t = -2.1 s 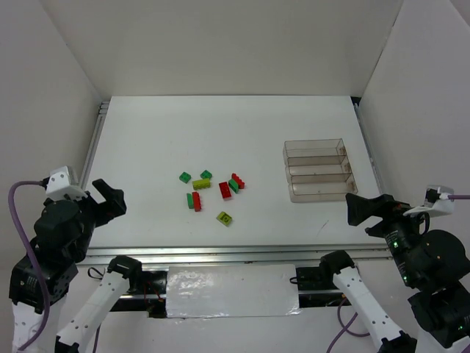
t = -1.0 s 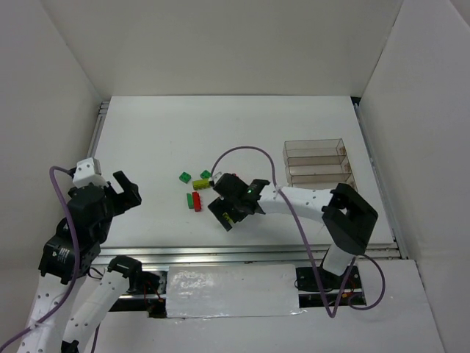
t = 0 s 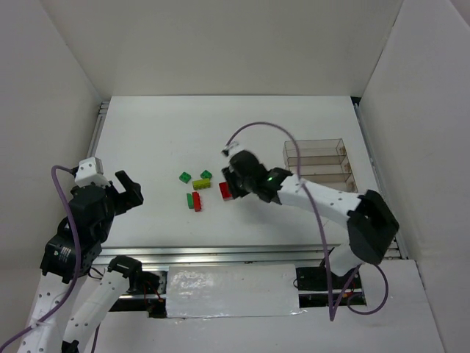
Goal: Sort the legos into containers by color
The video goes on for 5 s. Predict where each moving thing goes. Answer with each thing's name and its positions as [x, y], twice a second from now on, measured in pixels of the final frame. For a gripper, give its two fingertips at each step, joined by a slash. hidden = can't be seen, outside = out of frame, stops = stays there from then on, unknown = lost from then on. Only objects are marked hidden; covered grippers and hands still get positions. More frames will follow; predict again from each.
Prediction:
small green brick: [206, 175] [206, 175] [206, 175] [206, 175] [206, 175] [206, 175] hidden hidden hidden hidden [308, 168]
robot's right gripper: [230, 188]/[238, 184] [295, 132]/[304, 135] [307, 143]/[315, 146] [297, 132]/[318, 140] [204, 169]/[225, 163] [194, 170]/[212, 164] [198, 178]/[213, 172] [204, 177]/[211, 174] [281, 136]/[290, 138] [308, 163]/[317, 167] [298, 159]/[319, 168]

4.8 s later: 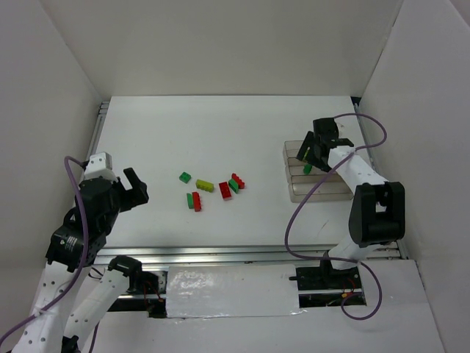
small green brick: [185, 177] [185, 177] [185, 177] [185, 177] [184, 177] hidden [229, 182] hidden hidden [278, 166] hidden
robot's left gripper: [117, 191]/[144, 184] [139, 184]/[164, 177] [161, 180]/[181, 168] [170, 184]/[187, 170] [179, 179]/[186, 173] [190, 163]/[198, 157] [218, 184]/[225, 178] [223, 181]/[230, 175] [215, 184]/[234, 170] [168, 176]/[192, 164] [153, 184]/[179, 175]
robot's right gripper: [303, 160]/[322, 169] [267, 157]/[291, 161] [259, 183]/[282, 184] [258, 186]/[280, 186] [256, 190]/[278, 189] [243, 195]/[261, 194] [218, 190]/[235, 187] [221, 181]/[226, 180] [230, 180]/[235, 180] [301, 162]/[306, 165] [315, 164]/[319, 168]

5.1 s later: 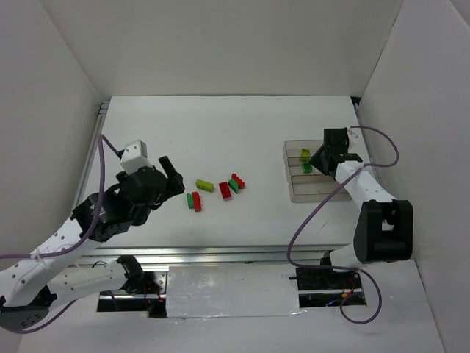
red studded brick: [238, 181] [238, 181] [238, 181] [238, 181] [238, 181] [239, 181] hidden [242, 189] [241, 190] stops
green curved brick: [234, 186] [234, 186] [234, 186] [234, 186] [234, 186] [235, 186] hidden [241, 195] [240, 196] [239, 198] [238, 200]
robot's left gripper: [153, 185]/[180, 176] [156, 189]/[183, 182] [165, 194]/[191, 187] [168, 196]/[194, 191] [169, 196]/[195, 192] [169, 197]/[195, 193] [194, 197]/[215, 192] [229, 203]/[243, 200] [232, 203]/[245, 199] [225, 197]/[240, 193] [229, 199]/[242, 196]
robot's right gripper: [313, 162]/[319, 167] [304, 155]/[321, 167] [248, 175]/[270, 174] [228, 180]/[247, 173] [231, 184]/[242, 179] [233, 186]/[243, 182] [237, 200]/[246, 194] [237, 200]/[245, 193] [236, 202]/[244, 196] [237, 201]/[245, 195] [236, 205]/[243, 197]

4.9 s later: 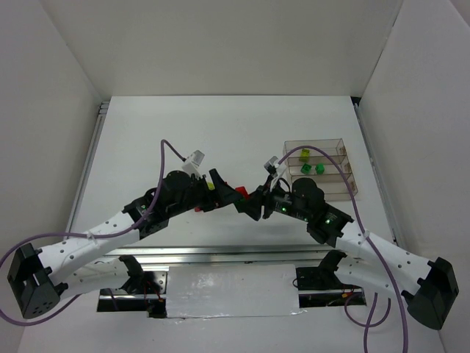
red studded brick: [242, 193] [241, 194] [240, 196] [240, 209] [242, 212] [252, 200] [295, 155] hidden [314, 190] stops
green curved brick: [238, 200] hidden [236, 203] [233, 215] [236, 219] [228, 218] [208, 203] [193, 205] [195, 206] [203, 203] [232, 199]
robot's left gripper: [227, 199]/[241, 195] [235, 198]/[242, 196] [234, 198]/[241, 199] [231, 207]/[235, 214] [237, 211]/[238, 219] [228, 209]/[230, 218] [202, 192]/[211, 195] [185, 195]/[194, 197] [186, 197]/[196, 198] [193, 195]/[202, 197] [231, 190]/[238, 194]
robot's right gripper: [236, 205]/[244, 198] [234, 203]/[242, 196] [232, 212]/[245, 197] [249, 216]/[252, 199] [240, 223]/[238, 214] [247, 211]/[247, 203] [287, 160]/[294, 163] [312, 173]/[319, 178] [309, 177]/[320, 187] [301, 174]/[318, 188] [253, 200]/[263, 192]

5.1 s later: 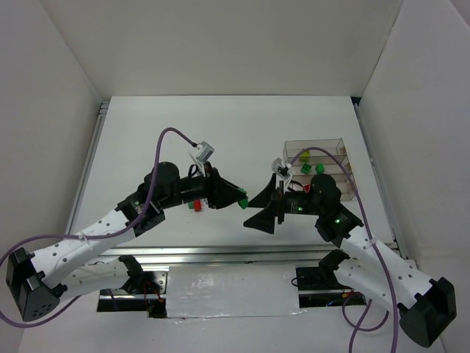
small green brick: [305, 169] [305, 169] [305, 169] [304, 169] [294, 171] hidden hidden [294, 171] stops
green curved brick: [242, 198] [242, 199] hidden hidden [311, 168] stops
red rectangular brick: hidden [225, 190] [225, 190] [225, 190] [225, 190] [225, 190] [226, 190] [236, 190] hidden hidden hidden
robot's left gripper: [240, 190]/[245, 194] [244, 198]/[247, 203] [214, 179]/[232, 181] [164, 188]/[189, 183] [160, 194]/[186, 192] [137, 196]/[165, 194] stops
robot's right gripper: [244, 221]/[247, 204] [239, 212]/[238, 200] [244, 177]/[250, 174] [309, 160]/[316, 165] [300, 157]/[320, 169] [221, 185]/[243, 179] [218, 191]/[234, 185] [238, 189]/[246, 187] [323, 178]/[329, 184] [319, 174]/[334, 190] [306, 168]/[325, 183]

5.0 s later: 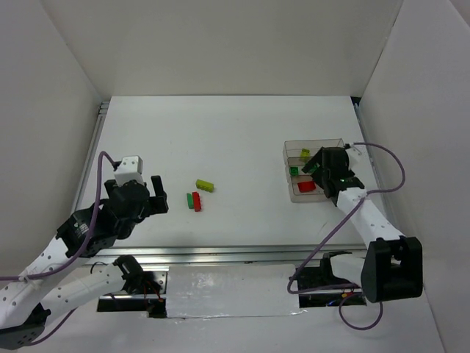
long lime brick: [205, 185] [205, 185] [205, 185] [215, 180] hidden [324, 150] stops
long red brick: [197, 201] [197, 201] [197, 201] [197, 201] [197, 201] [197, 201] [197, 201] [196, 201] [196, 201] [199, 201] [215, 211]
robot's left gripper: [136, 196]/[165, 194] [124, 197]/[152, 191] [126, 197]/[155, 192] [126, 197]/[155, 192] [127, 196]/[156, 192] [129, 196]/[158, 192] [129, 195]/[158, 191] [120, 196]/[149, 189] [121, 197]/[149, 190] [121, 197]/[149, 190] [131, 198]/[158, 192]
robot's right gripper: [306, 168]/[324, 183] [208, 185]/[226, 175] [205, 190]/[214, 180] [213, 185]/[217, 182] [299, 142]/[304, 144] [318, 146]/[326, 151] [285, 140]/[302, 148] [196, 195]/[219, 191] [187, 198]/[209, 194] [189, 203]/[203, 200] [207, 215]/[218, 211]

